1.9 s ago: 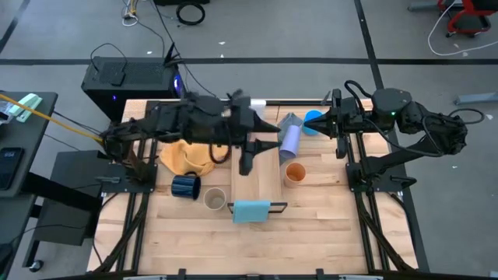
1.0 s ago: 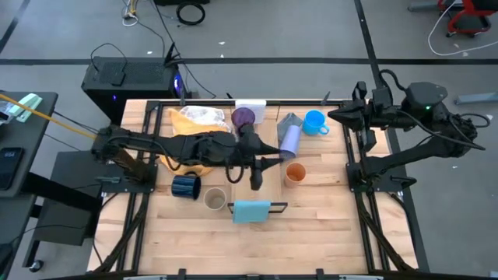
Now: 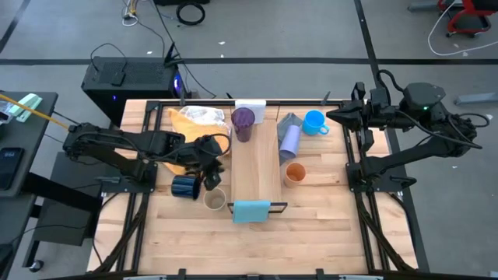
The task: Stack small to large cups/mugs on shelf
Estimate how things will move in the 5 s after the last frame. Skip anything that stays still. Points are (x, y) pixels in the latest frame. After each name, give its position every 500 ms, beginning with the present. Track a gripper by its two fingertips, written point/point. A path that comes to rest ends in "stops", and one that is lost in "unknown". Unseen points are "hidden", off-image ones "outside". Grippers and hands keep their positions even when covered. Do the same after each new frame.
orange cup: (294, 175) (294, 175) (294, 175) (294, 175) (294, 175) (294, 175) (294, 175) (294, 175) (294, 174) (295, 170) (279, 160)
robot's left gripper: (221, 165)/(224, 171) (212, 177)/(215, 182) (208, 181)/(213, 189) stops
robot's right gripper: (326, 114)/(326, 114) (321, 116)/(321, 116) (320, 118)/(320, 117) (314, 136)/(314, 135) (315, 153)/(315, 153) (297, 164)/(298, 157) (297, 168)/(297, 163) (299, 168)/(300, 163) (296, 172)/(297, 167) (297, 166)/(297, 166) (287, 143)/(287, 142)

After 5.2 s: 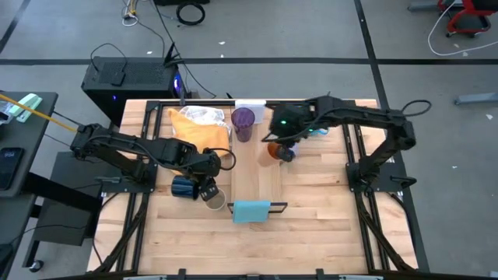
orange cup: (269, 154) (261, 153) (253, 150) (251, 148) (249, 148) stops
robot's left gripper: (210, 178)/(214, 186) (210, 178)/(214, 186) (210, 178)/(214, 186) (210, 178)/(214, 186) (210, 177)/(214, 185) (208, 166)/(209, 176) (204, 154)/(204, 165) stops
robot's right gripper: (276, 143)/(276, 143) (261, 143)/(261, 143) (254, 141)/(254, 141) (255, 140)/(255, 140) (249, 140)/(249, 140) (248, 145)/(248, 145) (252, 141)/(252, 141) (258, 143)/(258, 143) (257, 143)/(257, 143) stops

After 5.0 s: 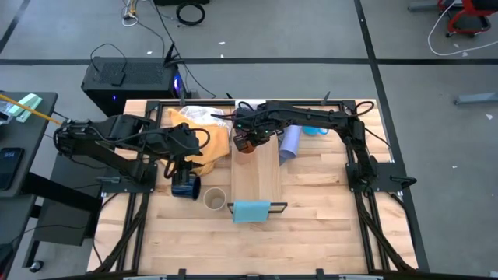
robot's left gripper: (202, 155)/(202, 165) (202, 155)/(202, 165) (202, 155)/(202, 165) (202, 155)/(202, 165) (202, 155)/(202, 165) (202, 155)/(202, 165) (202, 155)/(202, 165) (202, 155)/(202, 165) (202, 155)/(202, 165) (202, 155)/(202, 165) (225, 150)/(224, 163)
robot's right gripper: (254, 144)/(254, 144) (254, 143)/(254, 143) (254, 143)/(254, 143) (254, 144)/(254, 144) (253, 146)/(255, 145) (251, 147)/(253, 146) (249, 147)/(252, 145) (247, 148)/(252, 145) (247, 146)/(252, 143) (253, 140)/(257, 137) (287, 127)/(289, 123)

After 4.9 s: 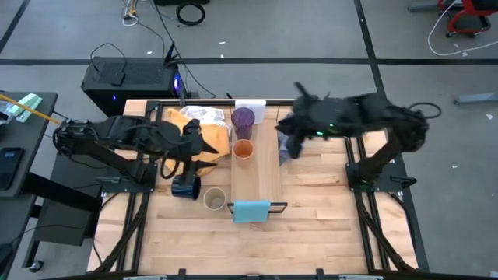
robot's left gripper: (219, 153)/(218, 164) (239, 146)/(238, 159) (263, 151)/(264, 162) (267, 146)/(268, 158) (266, 150)/(267, 161) (257, 156)/(258, 166) (257, 156)/(258, 165) (205, 167)/(210, 173) (195, 172)/(202, 177) (191, 174)/(201, 182) (189, 180)/(197, 186)
robot's right gripper: (278, 128)/(281, 124) (309, 140)/(310, 137) (322, 148)/(323, 146) (323, 159)/(324, 157) (322, 157)/(323, 154) (320, 157)/(321, 155) (324, 146)/(324, 145) (322, 146)/(323, 145) (320, 150)/(321, 149) stops

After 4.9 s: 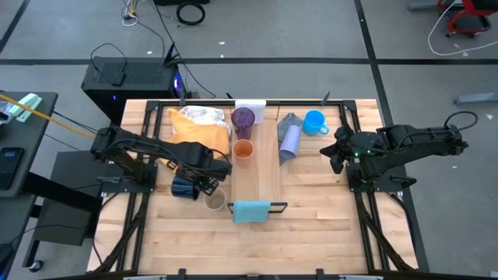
dark blue mug: (186, 187) (186, 187) (186, 187) (186, 187) (186, 187) (186, 187) (186, 187) (186, 187) (186, 187) (182, 188) (173, 192)
robot's left gripper: (187, 178)/(196, 184) (194, 181)/(202, 187) (195, 181)/(202, 187) (198, 178)/(205, 185) (192, 170)/(200, 178) (190, 173)/(197, 181) (191, 174)/(199, 181) (192, 176)/(199, 183) (191, 178)/(196, 183) (188, 180)/(192, 185) (189, 187)/(191, 190)

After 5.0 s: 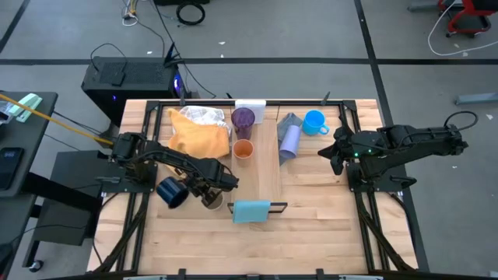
dark blue mug: (173, 192) (173, 192) (173, 192) (171, 192) (165, 194) (165, 195) (169, 194) (188, 183) (205, 179) (207, 175) (239, 167)
robot's left gripper: (189, 187)/(191, 190) (189, 189)/(191, 193) (184, 183)/(189, 195) (182, 189)/(185, 201) (168, 191)/(170, 200) (172, 193)/(172, 194) (177, 193)/(177, 194) (195, 177)/(195, 177) (208, 172)/(208, 172) (203, 166)/(204, 166) (231, 152)/(231, 152)

